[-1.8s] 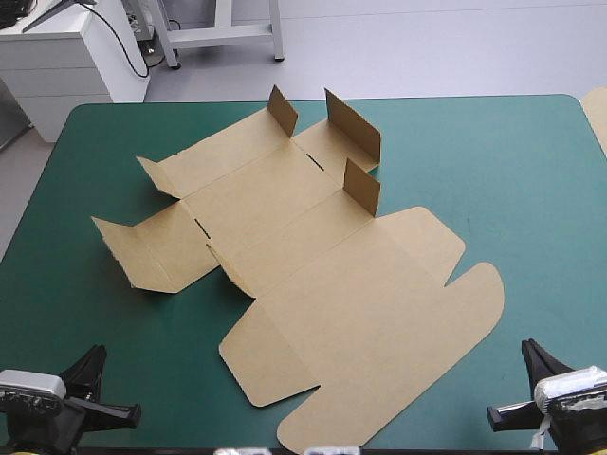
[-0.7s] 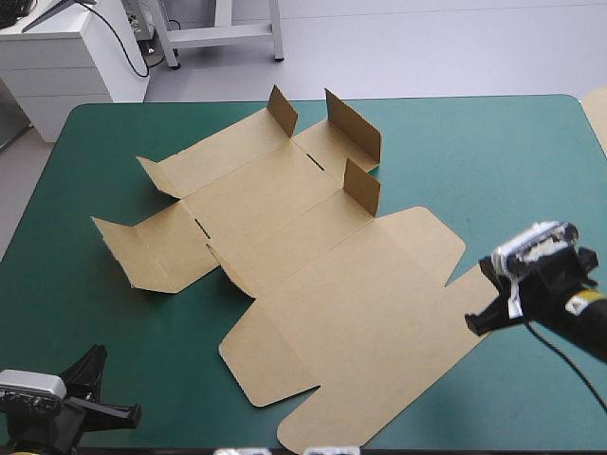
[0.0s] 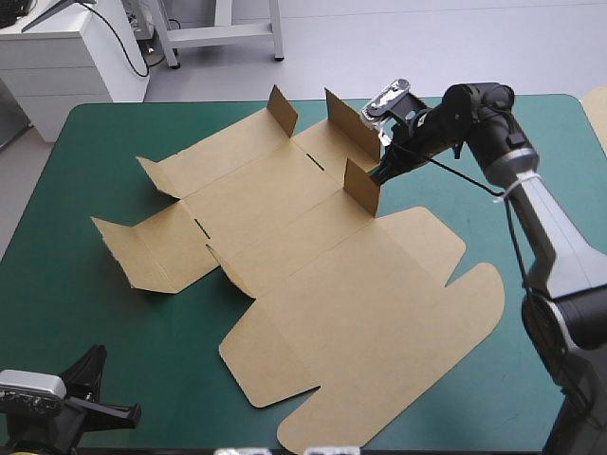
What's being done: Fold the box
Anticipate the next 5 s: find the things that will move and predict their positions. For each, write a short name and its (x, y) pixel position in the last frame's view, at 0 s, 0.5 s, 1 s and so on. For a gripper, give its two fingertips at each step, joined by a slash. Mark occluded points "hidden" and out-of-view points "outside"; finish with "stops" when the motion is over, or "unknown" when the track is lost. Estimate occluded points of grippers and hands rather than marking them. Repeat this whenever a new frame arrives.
brown cardboard box: (314, 265) (314, 265) (316, 265) (318, 267) (314, 280) (310, 292) (311, 300) (313, 306) stops
left gripper: (95, 346)/(103, 347) (95, 346)/(103, 347) (95, 346)/(103, 347) (95, 346)/(103, 347) (95, 346)/(103, 347) (95, 346)/(103, 347) (95, 346)/(103, 347) (95, 345)/(103, 346) (89, 335)/(97, 336) (69, 301)/(77, 303) (77, 271)/(81, 275)
right gripper: (370, 178)/(374, 172) (351, 185)/(363, 177) (355, 186)/(364, 180) (357, 188)/(362, 183) (339, 193)/(342, 187) (321, 199)/(323, 192) (320, 202)/(322, 193) (327, 205)/(329, 193) (353, 217)/(356, 204) (426, 250)/(431, 240) (476, 290)/(480, 282)

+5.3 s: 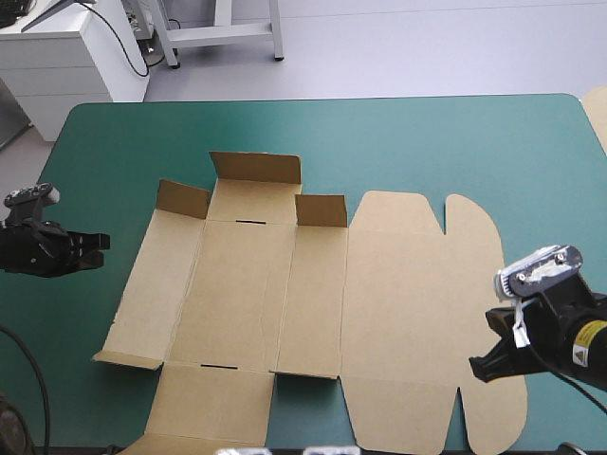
brown cardboard box: (314, 310) (314, 310) (314, 310) (314, 310) (326, 309) (330, 309) (332, 309) (333, 308) (328, 304) (323, 300) (324, 299)
left gripper: (100, 256)/(100, 263) (108, 281)/(107, 287) (116, 305)/(114, 312) (135, 303)/(118, 315) (163, 309)/(134, 319) (172, 311)/(148, 319) (176, 312)/(161, 318) (183, 305)/(176, 310) (207, 258)/(201, 265) (230, 212)/(226, 219) (256, 188)/(253, 196)
right gripper: (487, 319)/(490, 311) (486, 337)/(489, 329) (485, 354)/(488, 346) (485, 354)/(488, 346) (485, 354)/(488, 346) (485, 354)/(488, 346) (485, 354)/(488, 346) (485, 354)/(488, 346) (485, 354)/(488, 346) (485, 354)/(488, 346) (494, 342)/(498, 335)

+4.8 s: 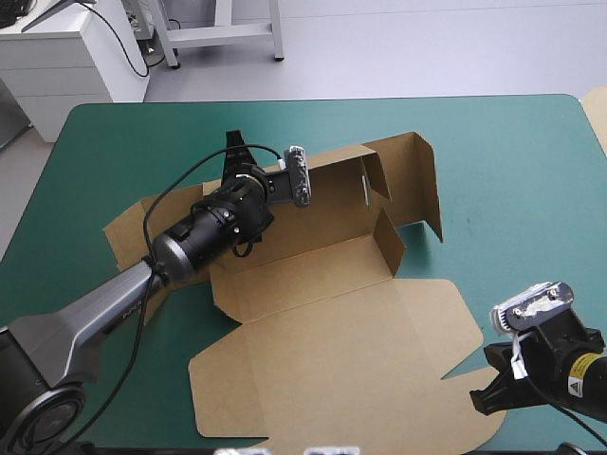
brown cardboard box: (321, 298) (330, 302) (336, 305) (336, 305) (335, 306) (335, 307) (334, 308) stops
left gripper: (245, 183)/(241, 191) (275, 195)/(273, 204) (293, 203)/(292, 212) stops
right gripper: (485, 354)/(488, 346) (508, 324)/(513, 317) (492, 259)/(498, 252) (442, 180)/(447, 174) (442, 181)/(445, 175) (441, 183)/(444, 176) (443, 199)/(445, 192) (446, 227)/(448, 220) (435, 248)/(437, 240) (416, 257)/(417, 249) (397, 263)/(399, 256)

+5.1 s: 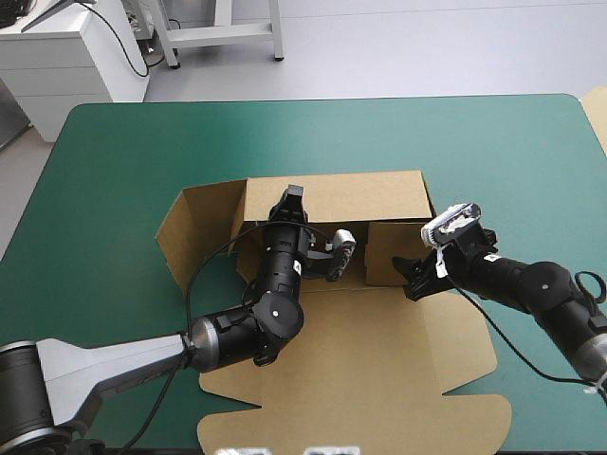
brown cardboard box: (329, 310) (328, 310) (327, 309) (338, 304) (345, 293) (348, 291) (348, 293) (348, 296) (347, 299) (340, 306) (333, 313)
left gripper: (293, 203)/(292, 212) (292, 202)/(291, 212) (290, 202)/(290, 211) (293, 197)/(292, 222) (310, 215)/(308, 236) (283, 217)/(281, 228) (225, 225)/(224, 234) (162, 235)/(161, 244) (109, 244)/(108, 252) (116, 240)/(115, 248) (122, 236)/(121, 244)
right gripper: (393, 264)/(396, 257) (402, 252)/(412, 244) (412, 240)/(428, 230) (416, 228)/(429, 219) (410, 206)/(419, 199) (408, 202)/(416, 195) (407, 199)/(416, 193) (407, 195)/(414, 189) (406, 193)/(413, 187) (405, 196)/(413, 192) (403, 199)/(413, 197)

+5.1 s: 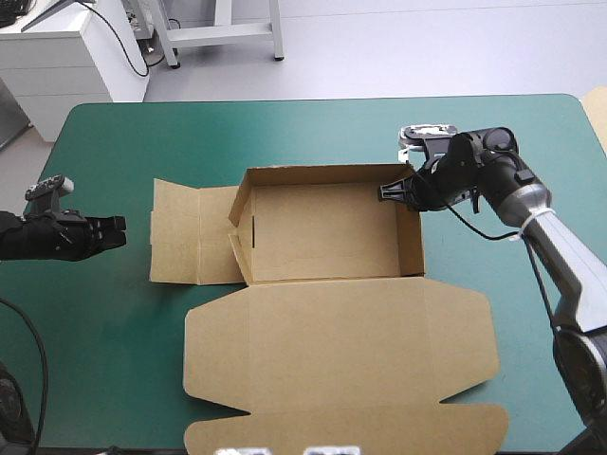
brown cardboard box: (331, 315) (329, 310) (329, 310) (329, 310) (336, 297) (349, 279) (352, 269) (372, 271) (387, 273) (392, 273) (396, 272)
left gripper: (124, 235)/(123, 243) (123, 234)/(122, 242) (126, 229)/(125, 237) (125, 228)/(124, 236) (125, 228)/(124, 236) (123, 227)/(122, 234) (146, 229)/(145, 236) (201, 225)/(200, 232) (249, 215)/(248, 223) (266, 208)/(265, 215) (272, 201)/(272, 209)
right gripper: (403, 200)/(413, 198) (396, 192)/(419, 192) (395, 216)/(421, 213) (394, 227)/(420, 222) (408, 211)/(425, 208) (432, 190)/(443, 188) (454, 181)/(465, 179) stops

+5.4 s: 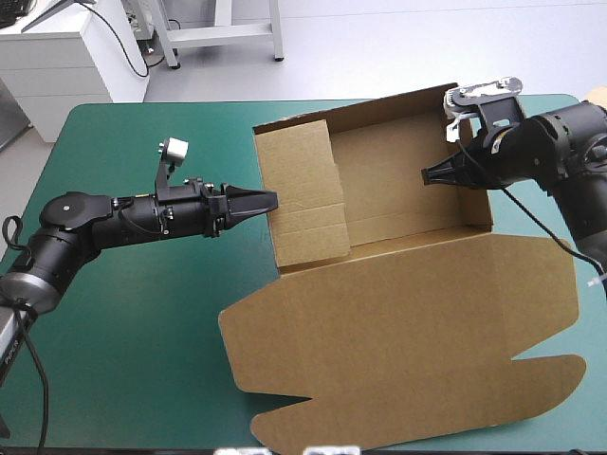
brown cardboard box: (398, 272) (384, 272) (369, 272) (358, 271) (362, 267) (362, 267) (363, 271) (360, 274) (359, 271) (357, 267) (357, 264)
left gripper: (276, 196)/(276, 205) (274, 192)/(274, 200) (273, 188)/(272, 196) (273, 184)/(272, 192) (263, 177)/(262, 185) (261, 175)/(260, 183) (277, 182)/(271, 192) (286, 183)/(263, 202) (280, 176)/(259, 194) (274, 170)/(256, 187) (270, 166)/(253, 183)
right gripper: (452, 178)/(464, 175) (439, 176)/(450, 173) (425, 173)/(436, 171) (416, 171)/(427, 168) (421, 168)/(432, 165) (422, 167)/(432, 164) (419, 169)/(430, 167) (416, 172)/(426, 169) (417, 170)/(427, 167) stops

